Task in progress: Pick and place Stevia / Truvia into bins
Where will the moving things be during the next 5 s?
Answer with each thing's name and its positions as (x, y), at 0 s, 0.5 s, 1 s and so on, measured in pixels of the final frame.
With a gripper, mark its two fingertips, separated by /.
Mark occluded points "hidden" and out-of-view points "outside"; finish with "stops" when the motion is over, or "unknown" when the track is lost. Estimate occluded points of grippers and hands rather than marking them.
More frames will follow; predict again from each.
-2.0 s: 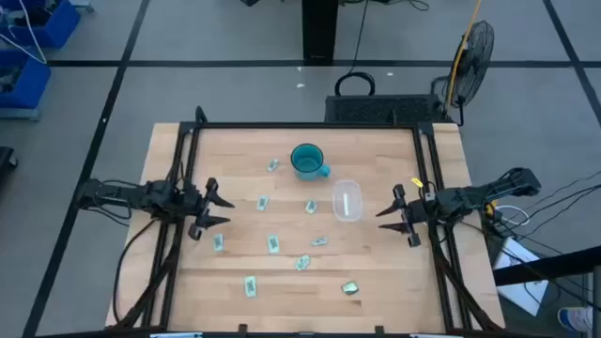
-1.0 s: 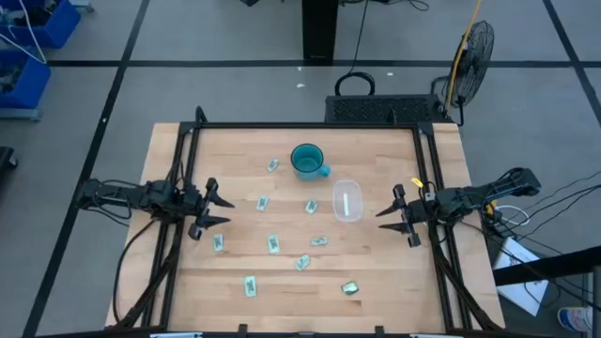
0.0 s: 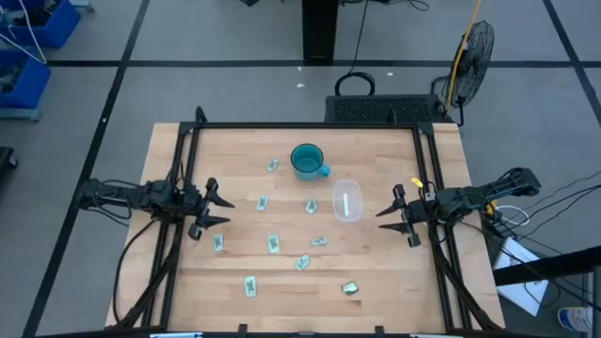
robot's left gripper: (235, 208)/(230, 221) (235, 208)/(230, 221) (235, 208)/(231, 221) (235, 207)/(231, 221) (228, 181)/(228, 194) (227, 171)/(229, 183) (234, 181)/(237, 192) (228, 172)/(231, 180) (251, 171)/(255, 180) (259, 176)/(262, 184) (260, 174)/(264, 183)
robot's right gripper: (379, 227)/(376, 218) (379, 227)/(376, 218) (379, 227)/(376, 218) (379, 227)/(376, 218) (379, 227)/(376, 218) (379, 227)/(376, 217) (384, 221)/(381, 211) (385, 197)/(386, 185) (340, 204)/(340, 192) (345, 252)/(341, 240) (353, 291)/(346, 281)

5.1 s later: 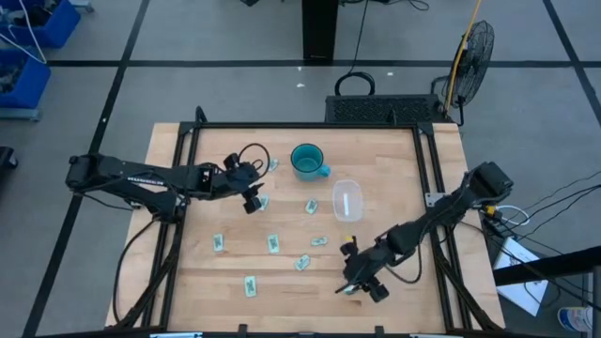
green sweetener packet: (350, 287) hidden hidden (348, 271) (348, 271) (348, 271) (347, 271) (347, 221) hidden hidden hidden
robot's left gripper: (260, 174)/(264, 183) (260, 175)/(264, 184) (261, 175)/(265, 184) (263, 174)/(267, 183) (263, 174)/(267, 183) (263, 174)/(267, 183) (263, 174)/(267, 183) (264, 174)/(268, 183) (266, 173)/(270, 182) (266, 173)/(270, 182) (261, 162)/(267, 169)
robot's right gripper: (353, 292)/(347, 281) (350, 292)/(345, 282) (347, 282)/(345, 277) (347, 239)/(346, 233) (349, 275)/(344, 263) (349, 278)/(344, 265) (352, 265)/(351, 261) (344, 221)/(344, 218) (344, 196)/(344, 189) (326, 208)/(325, 197) (317, 203)/(316, 190)

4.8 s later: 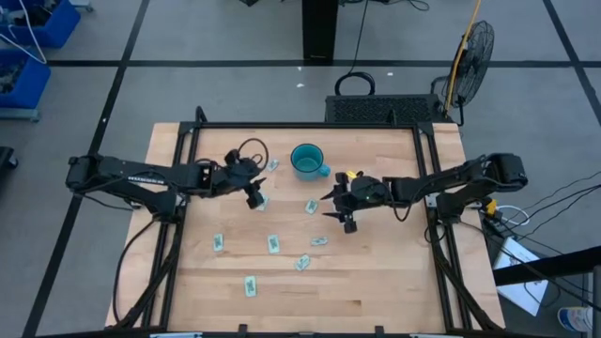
green sweetener packet: (272, 165) (272, 165) (276, 163) (277, 165) (291, 171) (313, 181) (336, 190) (344, 198) (343, 199) hidden hidden
robot's left gripper: (262, 168)/(267, 177) (267, 160)/(273, 166) (270, 162)/(276, 168) (274, 166)/(275, 167) (289, 188)/(289, 188) (322, 197)/(322, 199) (344, 198)/(345, 200) (344, 194)/(346, 201) (320, 188)/(322, 200) (263, 160)/(265, 168) (241, 155)/(244, 163)
robot's right gripper: (322, 212)/(320, 199) (315, 188)/(317, 175) (315, 187)/(317, 173) (315, 187)/(317, 174) (316, 189)/(318, 175) (342, 191)/(345, 176) (358, 190)/(362, 176) (358, 190)/(362, 175) (351, 201)/(352, 187) (322, 220)/(321, 206) (314, 220)/(310, 208)

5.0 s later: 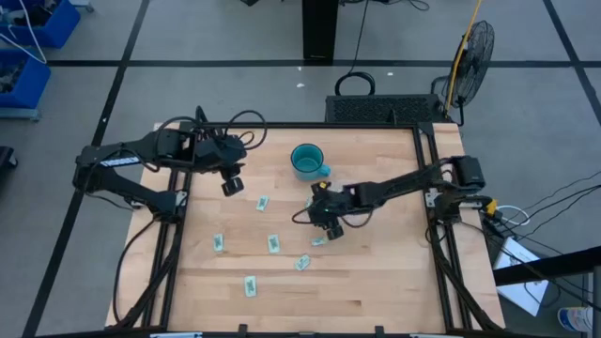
green sweetener packet: (311, 207) hidden hidden hidden hidden (345, 210) stops
green sweetener packet: (262, 203) (262, 203) (262, 203) (262, 203) (262, 203) (262, 203) (262, 203) (262, 203) (264, 202) (270, 205) (280, 209)
robot's left gripper: (241, 155)/(244, 163) (241, 155)/(244, 163) (241, 155)/(244, 163) (241, 155)/(244, 163) (241, 155)/(244, 163) (241, 155)/(244, 163) (233, 174)/(236, 182) (258, 199)/(261, 205) (259, 197)/(266, 209) (263, 199)/(267, 206) (281, 205)/(281, 206)
robot's right gripper: (314, 220)/(310, 208) (314, 212)/(309, 202) (315, 211)/(312, 204) (313, 197)/(313, 197) (357, 196)/(357, 194) (349, 201)/(348, 192) (325, 194)/(326, 183) (321, 193)/(322, 182) stops

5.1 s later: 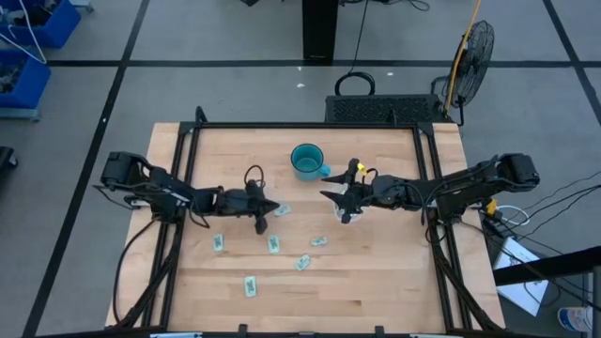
green sweetener packet: (282, 210) (282, 210) (282, 208) (284, 205) (310, 200) (348, 203) (350, 209) stops
robot's left gripper: (280, 206)/(280, 207) (275, 203)/(279, 216) (279, 206)/(282, 216) (280, 210)/(281, 210) (317, 197)/(317, 199) (349, 198)/(349, 202) (334, 185)/(335, 195) (276, 177)/(277, 186) (233, 208)/(234, 216) (217, 238)/(217, 245) (216, 236)/(218, 248)
robot's right gripper: (320, 190)/(322, 179) (320, 190)/(322, 179) (320, 190)/(322, 179) (320, 190)/(322, 179) (327, 182)/(330, 172) (353, 178)/(357, 168) (353, 180)/(357, 171) (340, 202)/(341, 191) (331, 201)/(332, 190) stops

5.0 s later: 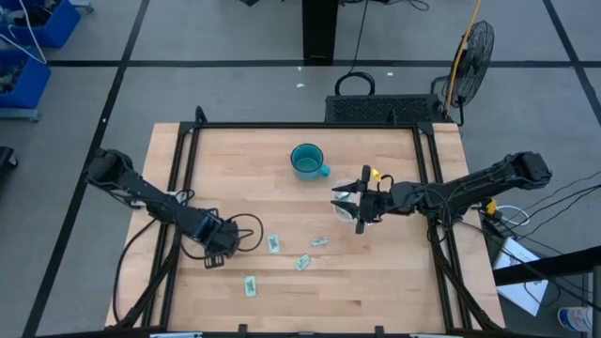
green sweetener packet: hidden hidden hidden hidden hidden hidden (315, 192) (333, 194) (345, 196) stops
robot's left gripper: (216, 236)/(218, 248) (212, 236)/(214, 250) (215, 239)/(216, 249) (235, 237)/(235, 242) (246, 227)/(246, 232) (252, 224)/(252, 224) (296, 197)/(296, 197) (339, 194)/(339, 194) (343, 188)/(343, 194) (304, 171)/(304, 179) (255, 148)/(256, 157)
robot's right gripper: (331, 200)/(332, 190) (331, 200)/(332, 190) (331, 200)/(332, 190) (331, 199)/(332, 189) (331, 199)/(332, 189) (331, 200)/(332, 189) (338, 183)/(341, 174) (355, 172)/(360, 163) (357, 172)/(362, 163) (341, 200)/(342, 189) (312, 232)/(310, 222)

